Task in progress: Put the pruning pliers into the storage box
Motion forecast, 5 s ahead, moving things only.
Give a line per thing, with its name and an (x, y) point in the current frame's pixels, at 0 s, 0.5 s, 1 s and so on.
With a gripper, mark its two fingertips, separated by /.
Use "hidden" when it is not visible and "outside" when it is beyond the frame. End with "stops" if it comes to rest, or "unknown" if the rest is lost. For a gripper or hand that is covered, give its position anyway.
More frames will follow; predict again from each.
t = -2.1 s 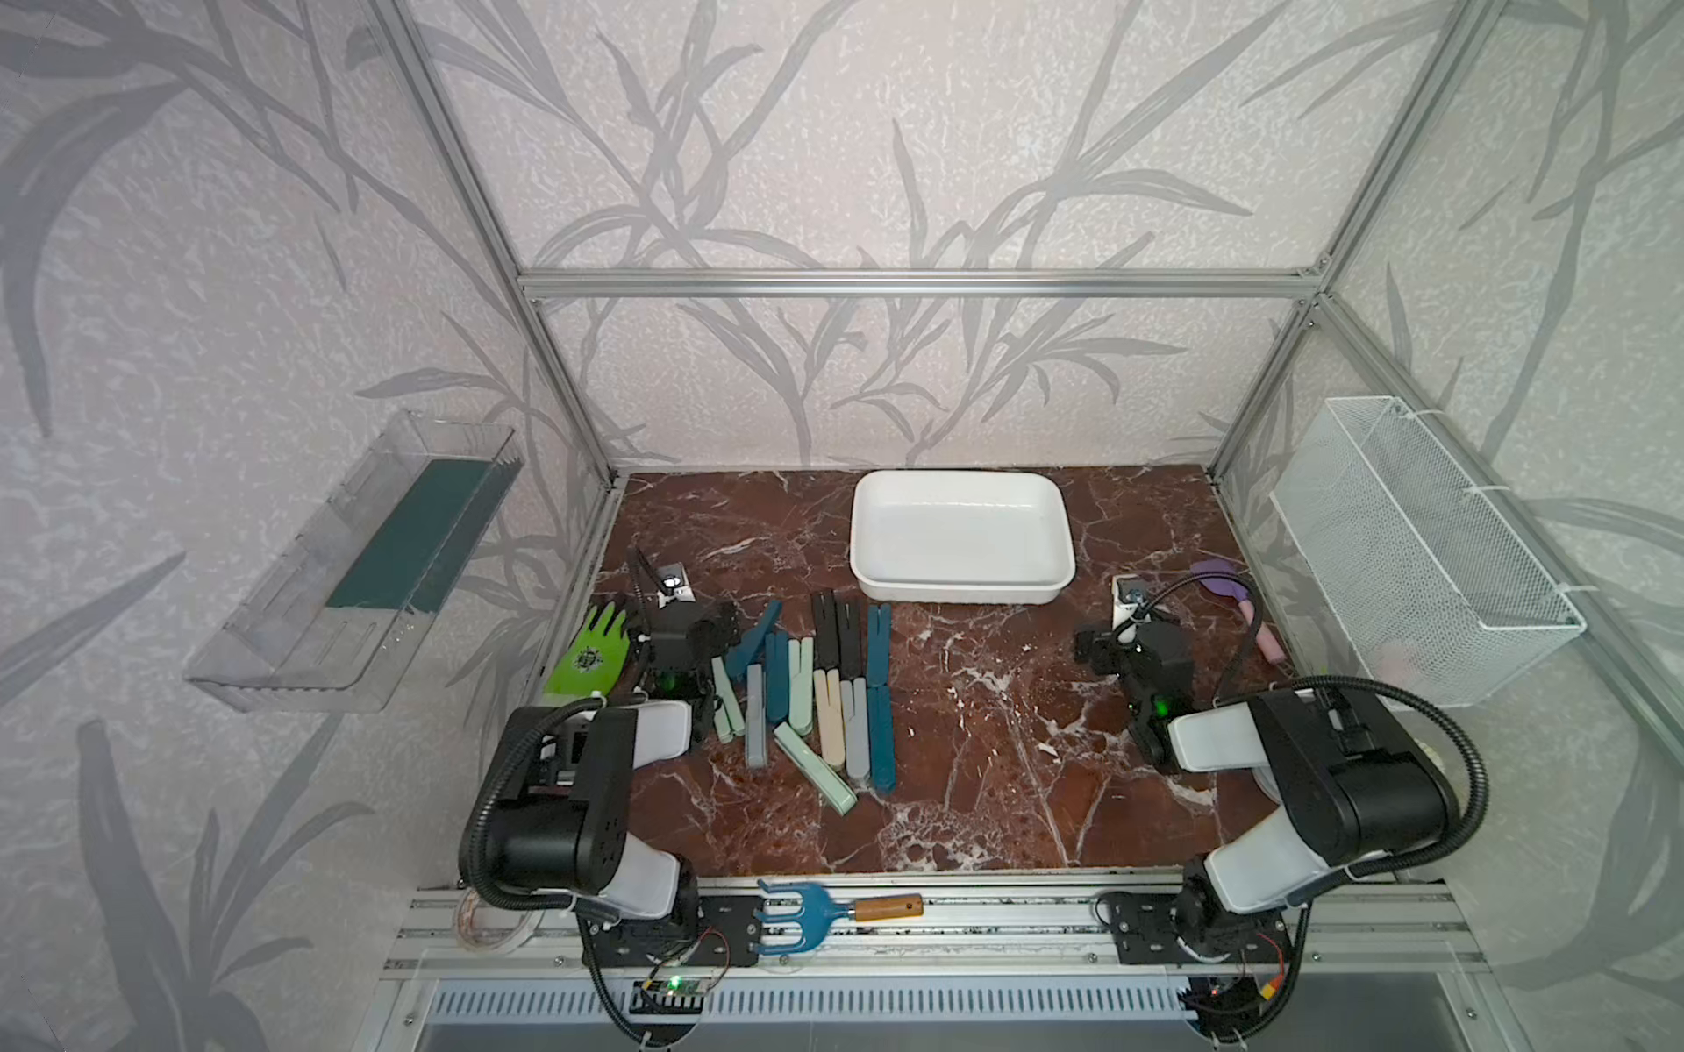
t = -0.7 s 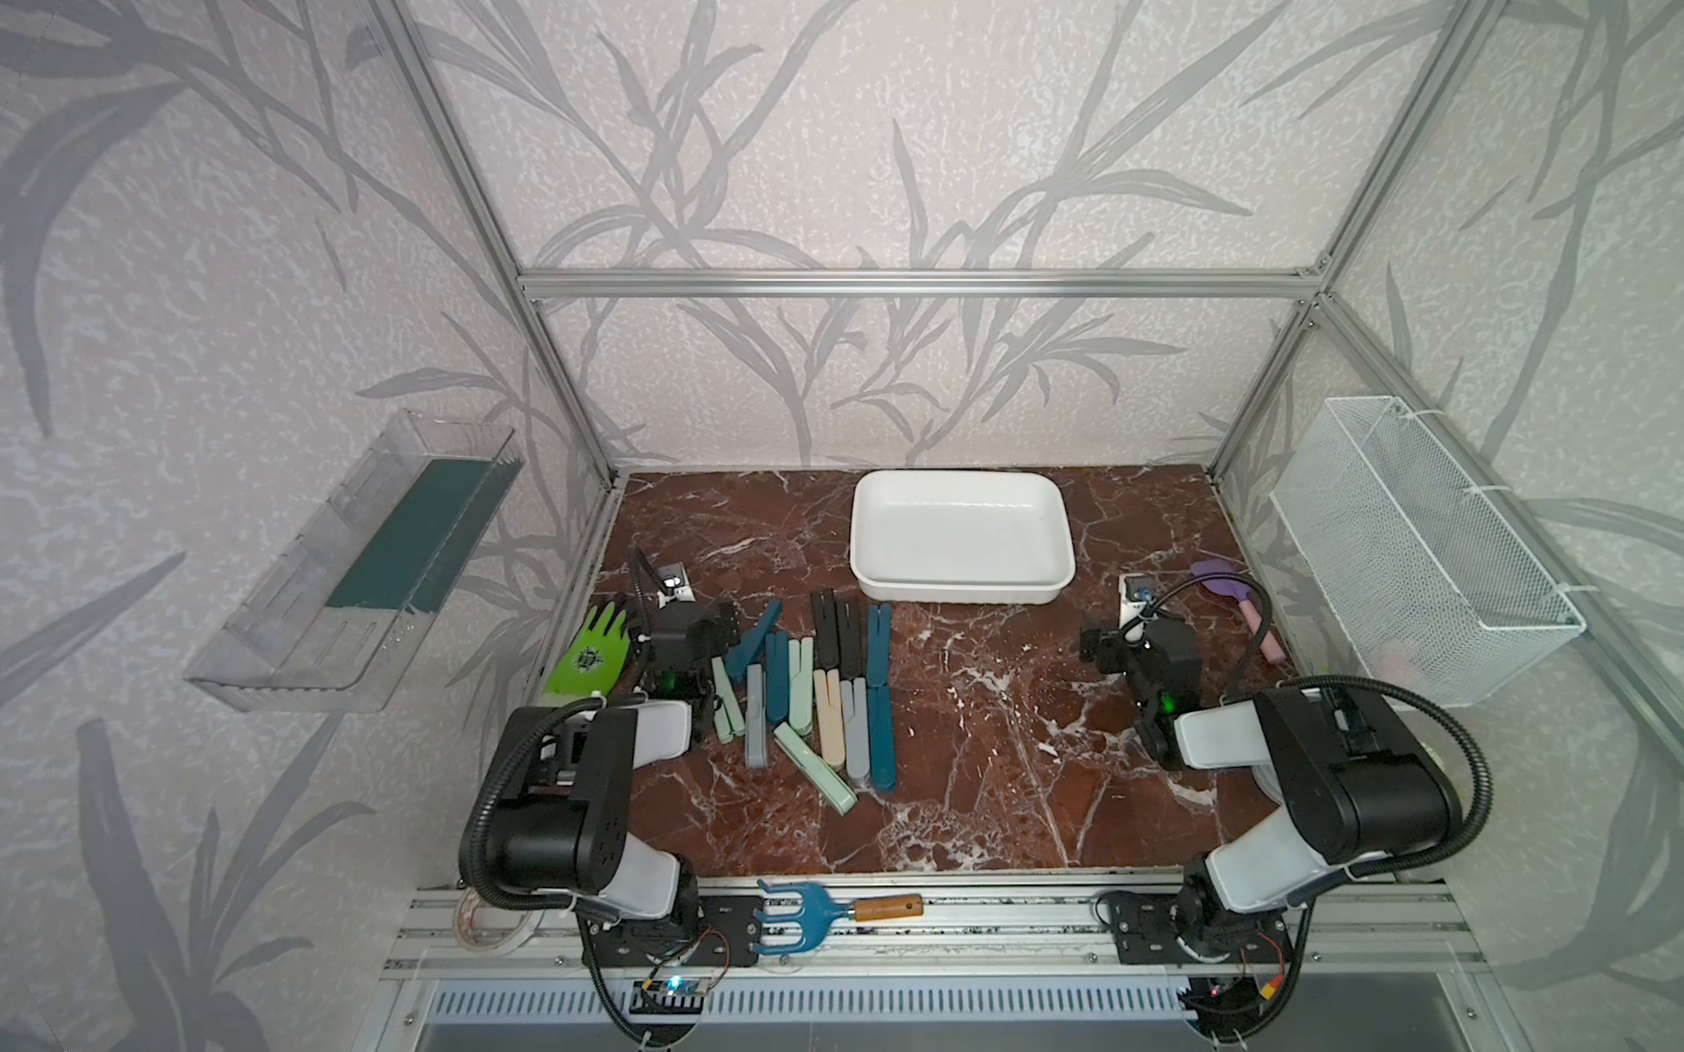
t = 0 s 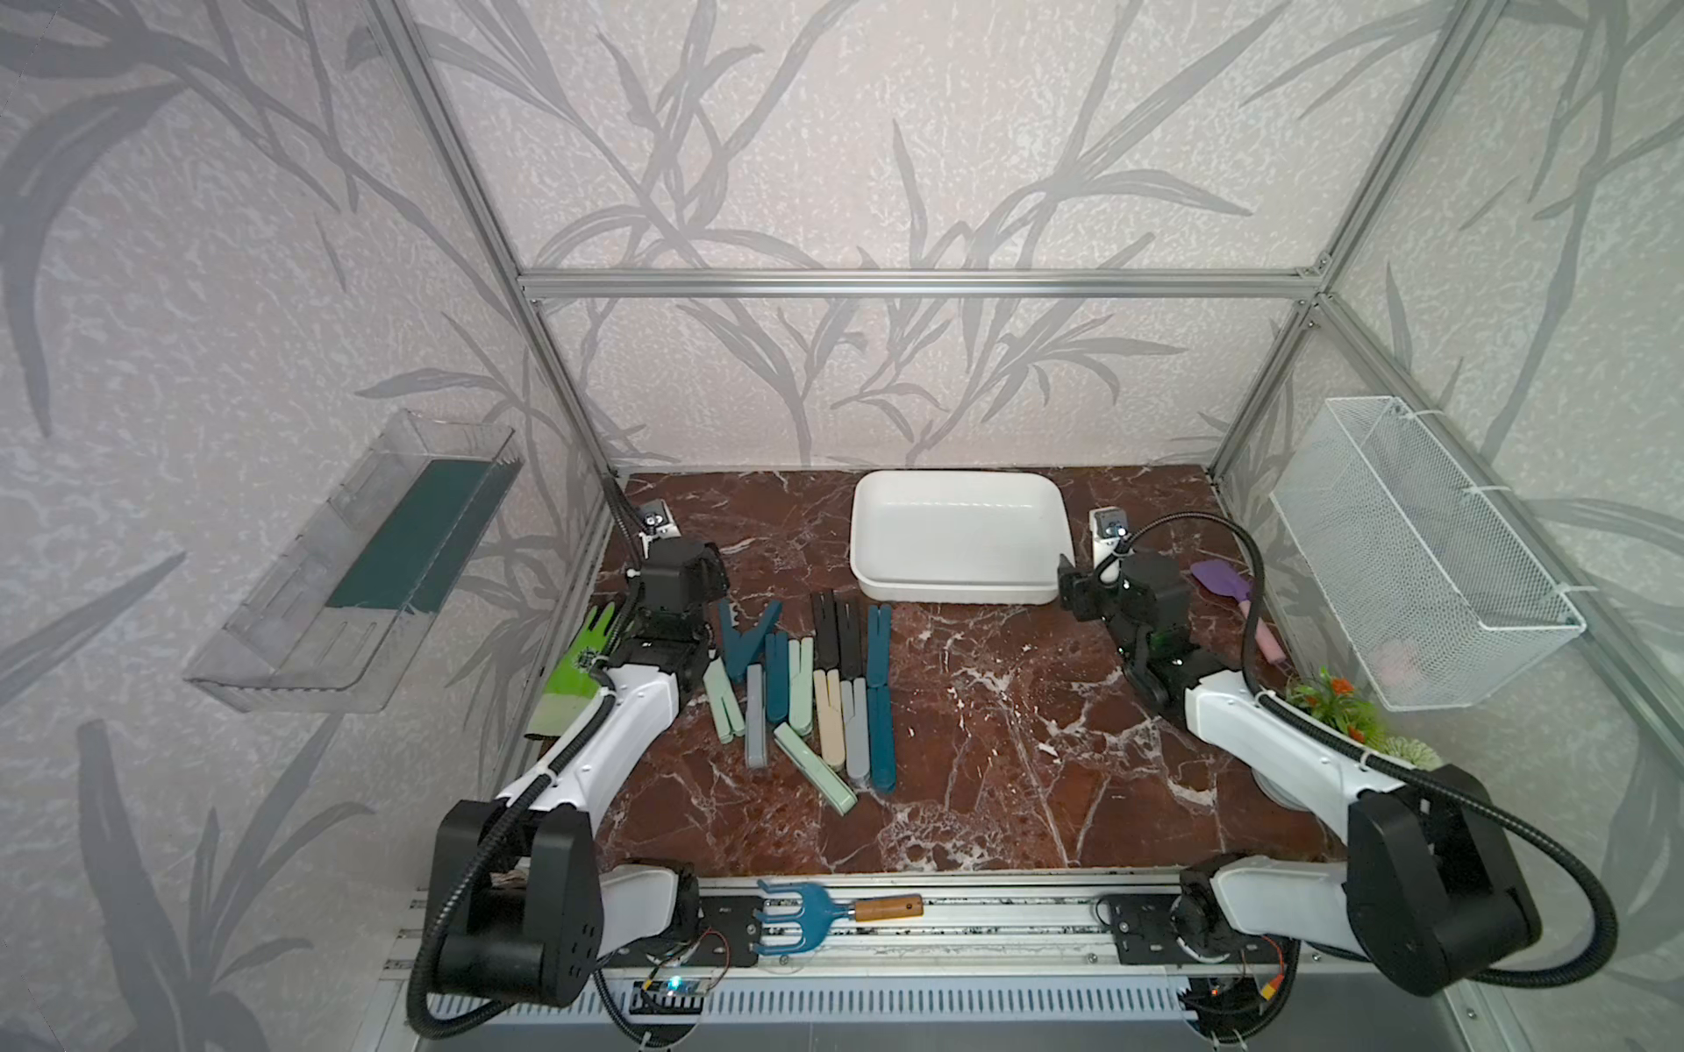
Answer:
teal pruning pliers: (881, 739) (881, 739) (881, 739) (880, 739) (890, 737) (905, 730) (917, 718) (929, 707) (929, 665) (921, 602) (921, 571)
robot's left gripper: (652, 559)/(699, 544) (670, 563)/(720, 546) (663, 591)/(716, 572) (661, 597)/(713, 577) (658, 598)/(710, 577) (658, 598)/(710, 577) (657, 598)/(709, 577) (658, 598)/(709, 578) (725, 585)/(772, 571) (851, 557)/(883, 546) (861, 547)/(890, 533)
robot's right gripper: (1061, 559)/(1120, 548) (956, 596)/(1013, 575) (896, 740)/(947, 710) (866, 762)/(913, 732) (884, 756)/(930, 732) (896, 737)/(931, 716) (896, 737)/(923, 719) (907, 733)/(926, 719) (919, 666)/(938, 659) (912, 594)/(925, 593) (913, 557)/(921, 562)

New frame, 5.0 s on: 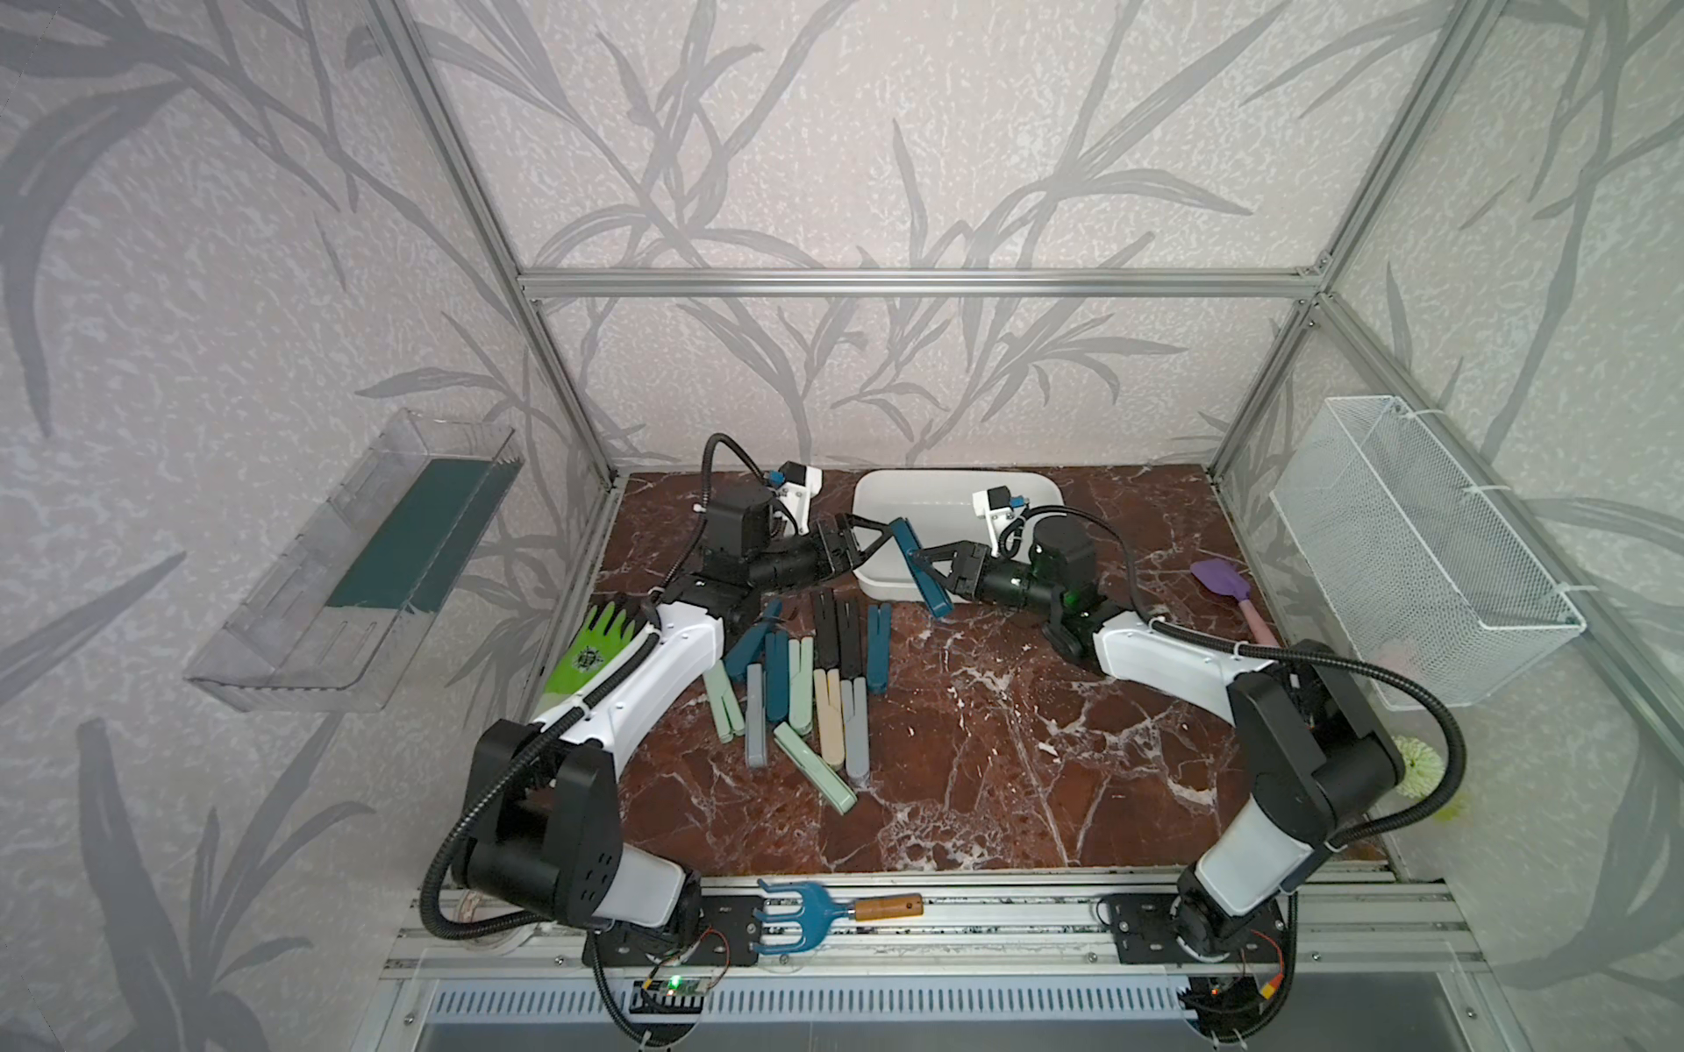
teal pruning pliers: (921, 571) (910, 560) (911, 547) (912, 534) (913, 529) (910, 538) (903, 545) (915, 548) (953, 551) (990, 554) (1009, 555)
robot's left gripper: (861, 547)/(890, 533) (882, 545)/(909, 528) (898, 524)/(905, 519) (899, 517)/(907, 511) (911, 485)/(922, 481) (904, 512)/(914, 509) (905, 516)/(915, 514) (901, 517)/(925, 514) (902, 519)/(928, 516) (921, 518)/(921, 518) (910, 486)/(928, 483)
robot's right gripper: (913, 557)/(921, 562) (906, 545)/(911, 551) (906, 543)/(909, 548) (910, 535)/(918, 545) (956, 527)/(975, 537) (961, 541)/(985, 548) (956, 553)/(981, 559) (959, 554)/(986, 558) (961, 557)/(988, 561) (962, 558)/(989, 562) (982, 521)/(1015, 518)

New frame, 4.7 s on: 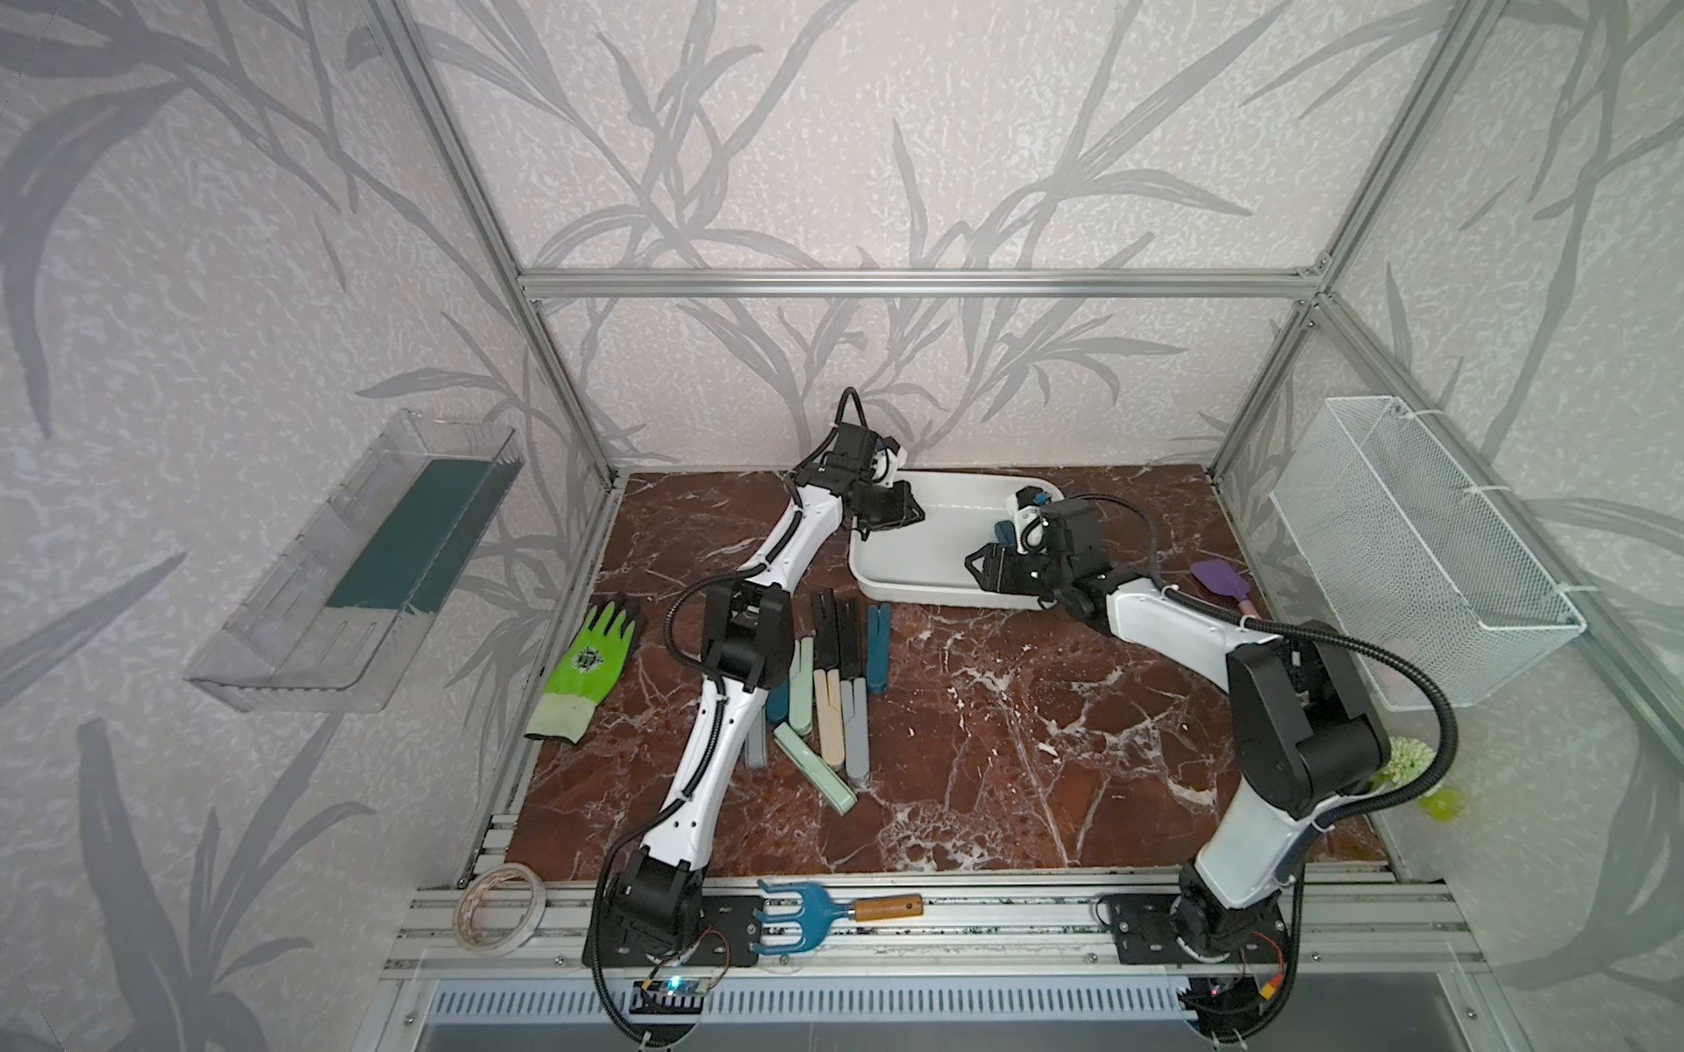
teal pruning pliers: (1005, 555) (1011, 555) (1016, 555) (1016, 554) (1029, 544) (1043, 538) stops
robot's left gripper: (917, 515)/(924, 514) (900, 440)/(925, 439) (827, 469)/(862, 470) (785, 492)/(821, 491) (761, 504)/(798, 502) (759, 508)/(796, 505) (751, 512)/(789, 510) (733, 542)/(771, 537) (733, 551)/(771, 543) (723, 544)/(762, 535) (721, 545)/(759, 535)
robot's right gripper: (968, 561)/(996, 563) (989, 529)/(1023, 520) (1002, 560)/(1031, 549) (1009, 551)/(1027, 546) (1024, 539)/(1040, 537) (1036, 529)/(1052, 529) (1026, 530)/(1058, 530) (1000, 480)/(1034, 476) (903, 608)/(946, 603) (862, 650)/(903, 650) (878, 656)/(903, 654)

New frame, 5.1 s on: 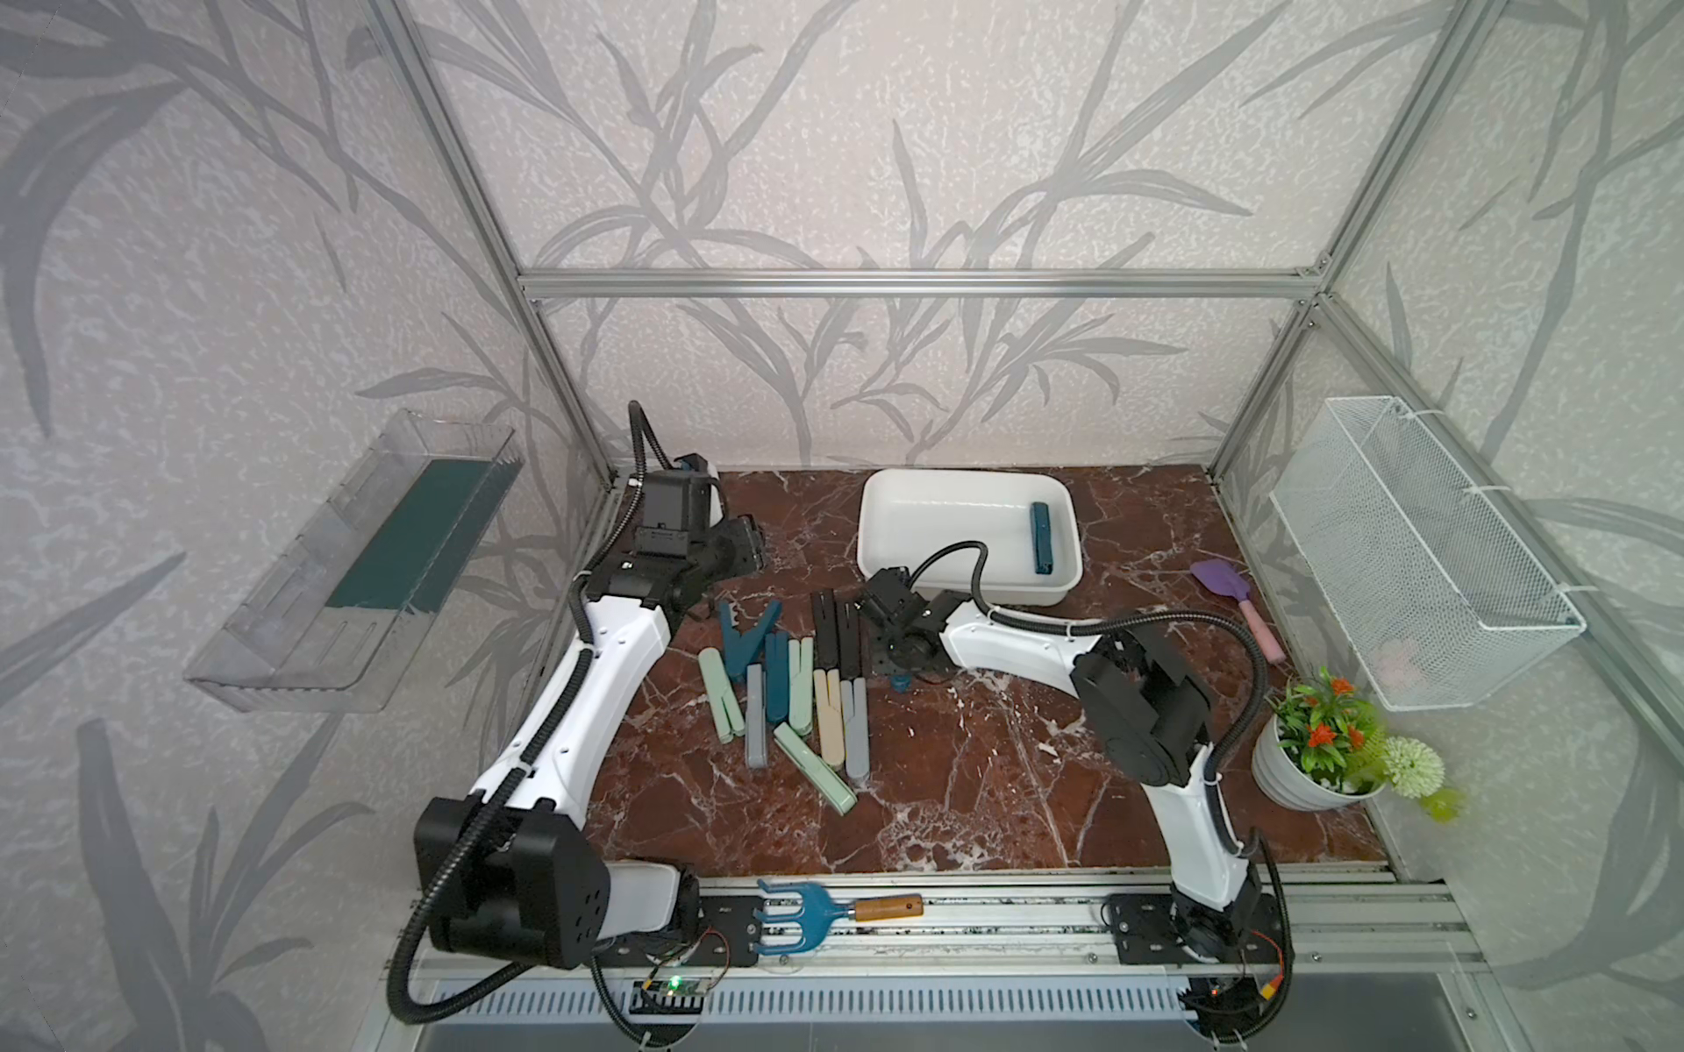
teal pruning pliers: (889, 647) (908, 643) (952, 592) (990, 531) (1000, 521) (1021, 534) stops
robot's left gripper: (721, 544)/(759, 534) (726, 545)/(764, 535) (750, 542)/(785, 532) stops
robot's right gripper: (885, 654)/(906, 653) (906, 658)/(926, 652) (924, 614)/(943, 612) (984, 510)/(1003, 511) (995, 527)/(1014, 526) (1016, 538)/(1035, 538) (1016, 535)/(1037, 535) (1007, 528)/(1037, 527) (998, 518)/(1033, 514) (1005, 536)/(1040, 533) (1001, 542)/(1035, 541)

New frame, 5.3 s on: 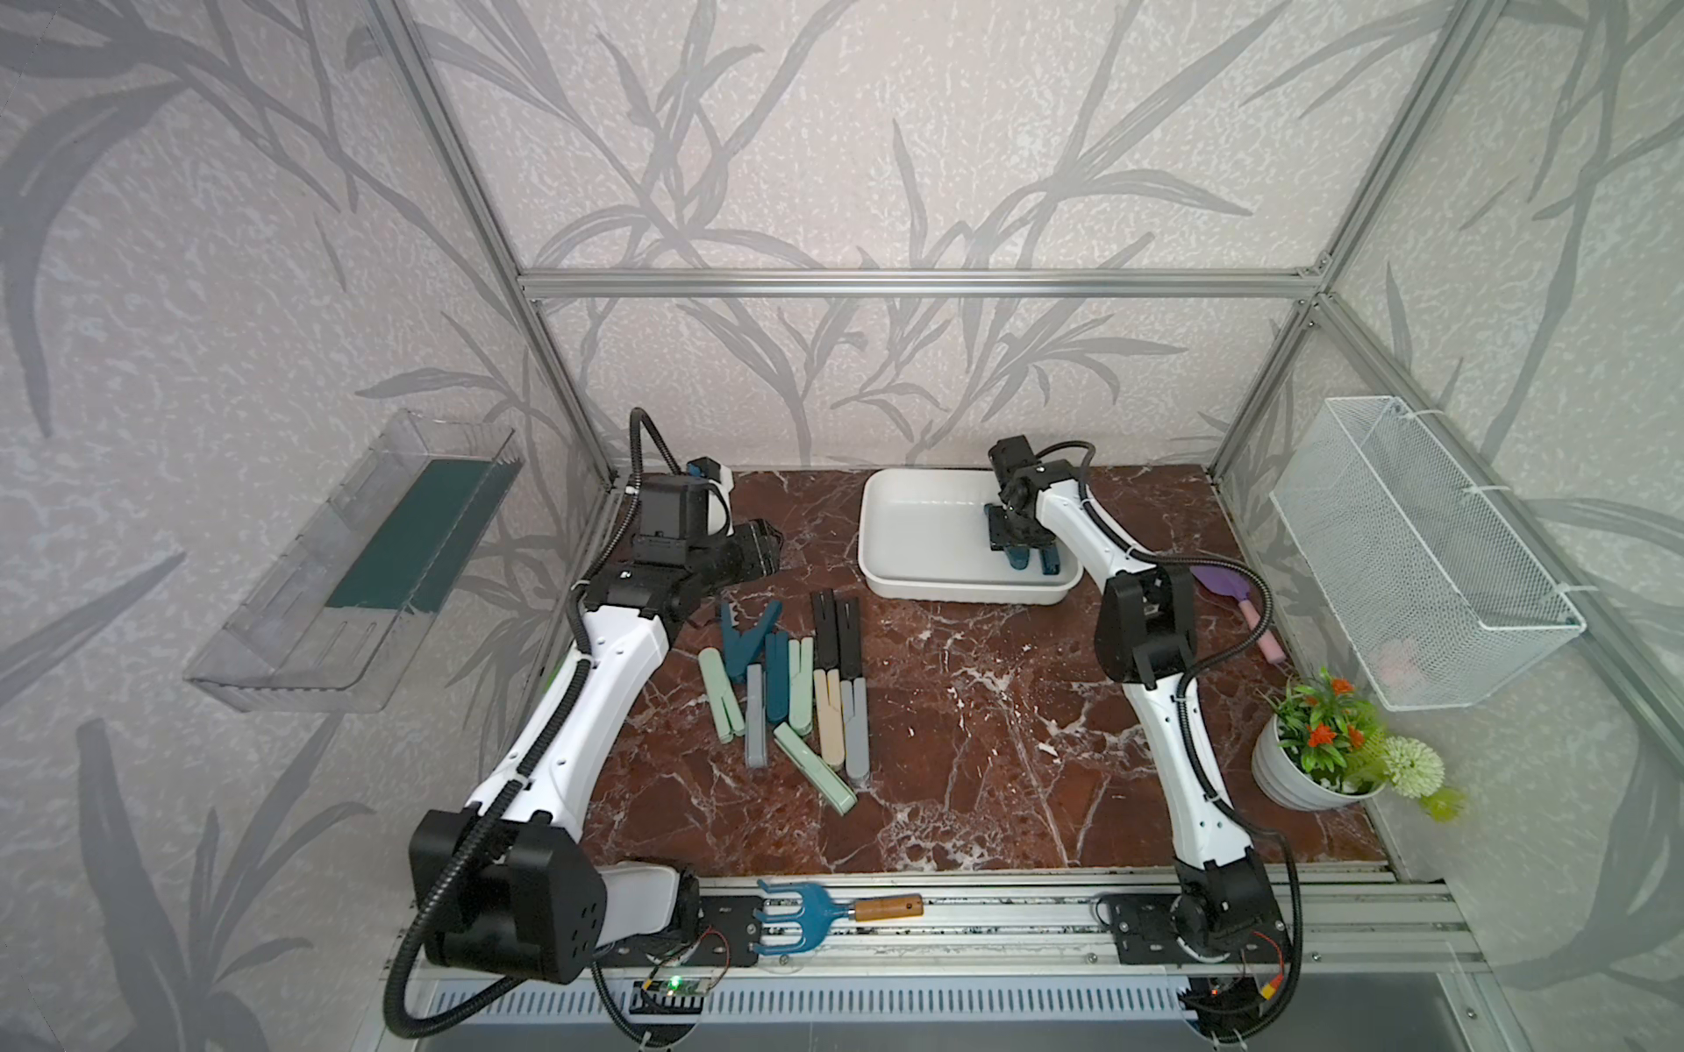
robot's left gripper: (744, 546)/(781, 538) (744, 546)/(781, 538) (744, 546)/(780, 538) (744, 546)/(780, 538) (739, 545)/(776, 537) (740, 546)/(777, 538) (780, 571)/(819, 566) (788, 593)/(826, 587) (790, 607)/(823, 599) (805, 611)/(838, 606) (805, 611)/(835, 606)
robot's right gripper: (1002, 542)/(1031, 541) (1004, 537)/(1021, 536) (1007, 539)/(1037, 537) (988, 512)/(1018, 510) (974, 534)/(1000, 534) (992, 518)/(1019, 520) (974, 487)/(1002, 489) (905, 583)/(940, 577) (903, 611)/(936, 608) (917, 615)/(949, 614) (922, 617)/(954, 616)

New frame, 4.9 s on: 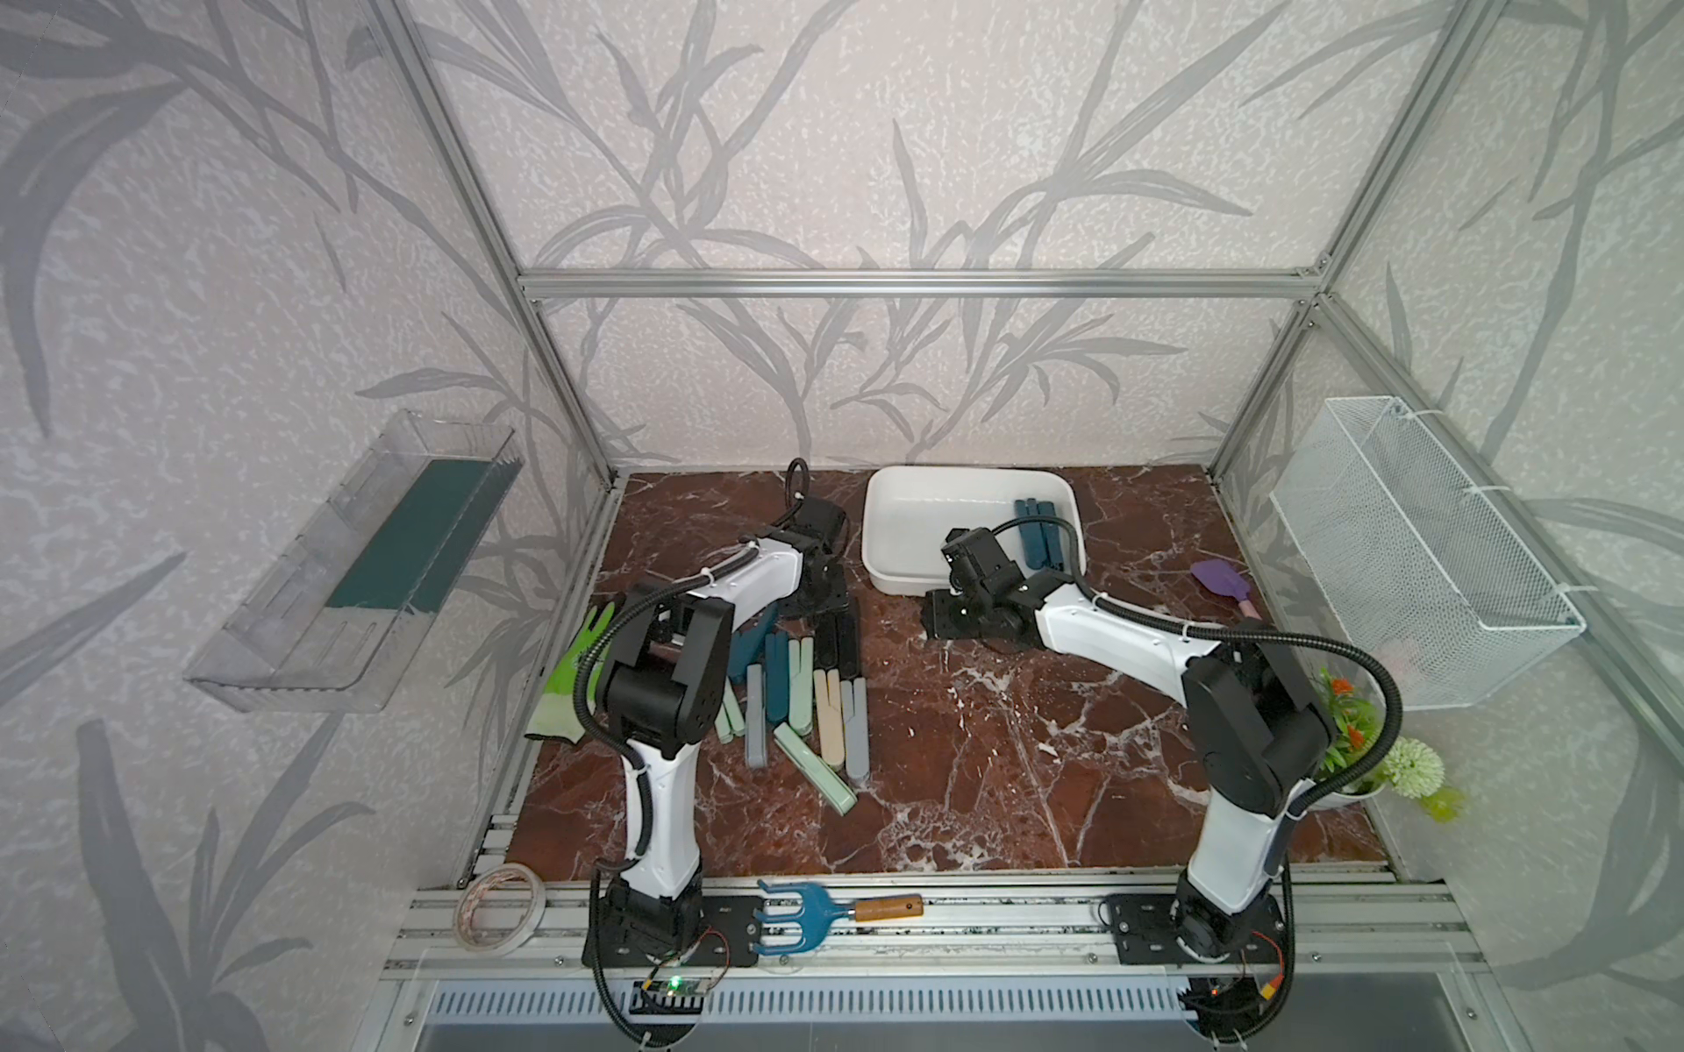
black pruning pliers: (824, 631) (824, 631) (822, 625) (835, 556) (873, 517) (921, 523) (908, 539) stops
robot's left gripper: (807, 609)/(837, 604) (807, 619)/(832, 615) (814, 615)/(831, 612) (822, 548)/(839, 546) (903, 455)/(920, 455) (924, 500)/(939, 501) (910, 526)/(925, 527) (897, 521)/(923, 524) (903, 526)/(917, 527) (889, 523)/(918, 525) (888, 501)/(919, 503)
robot's right gripper: (922, 617)/(954, 616) (923, 617)/(954, 616) (934, 612)/(966, 610) (951, 603)/(982, 602) (1025, 548)/(1059, 551) (1045, 551)/(1078, 554) stops

